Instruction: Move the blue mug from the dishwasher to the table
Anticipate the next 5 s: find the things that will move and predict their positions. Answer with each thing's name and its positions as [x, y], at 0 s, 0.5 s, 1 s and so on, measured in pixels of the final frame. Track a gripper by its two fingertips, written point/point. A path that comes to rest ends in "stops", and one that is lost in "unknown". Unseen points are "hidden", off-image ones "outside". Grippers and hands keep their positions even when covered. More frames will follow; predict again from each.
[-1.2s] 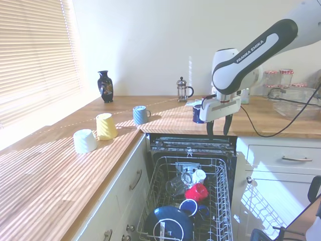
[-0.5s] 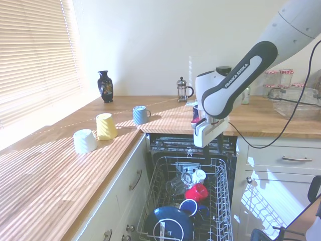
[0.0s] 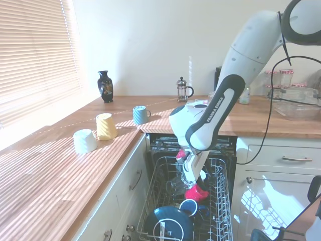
dark blue mug with white rim: [191, 209] [191, 209] [191, 209] [191, 209] [191, 209] [191, 209] [190, 209] [190, 209] [188, 207] [185, 199] [178, 174]
white robot gripper with black fingers: [205, 190]/[209, 178] [202, 204]/[205, 191] [203, 212]/[203, 199] [204, 217]/[203, 203] [205, 221]/[203, 207] [204, 218]/[203, 209] [202, 216]/[202, 211] [201, 214]/[200, 211] [199, 209]/[199, 206] [196, 198]/[196, 195] [189, 175]/[190, 173]

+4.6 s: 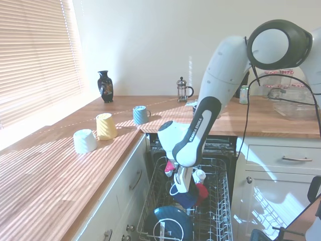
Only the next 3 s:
dark blue mug with white rim: [184, 196] [177, 169] [180, 135] [181, 118] [181, 112] [181, 114] [182, 116]
white robot gripper with black fingers: [195, 195]/[195, 192] [188, 170]/[189, 168] [189, 140]/[191, 138] [189, 124]/[191, 123] [188, 117]/[190, 116] [187, 121]/[189, 120] [187, 124]/[191, 122]

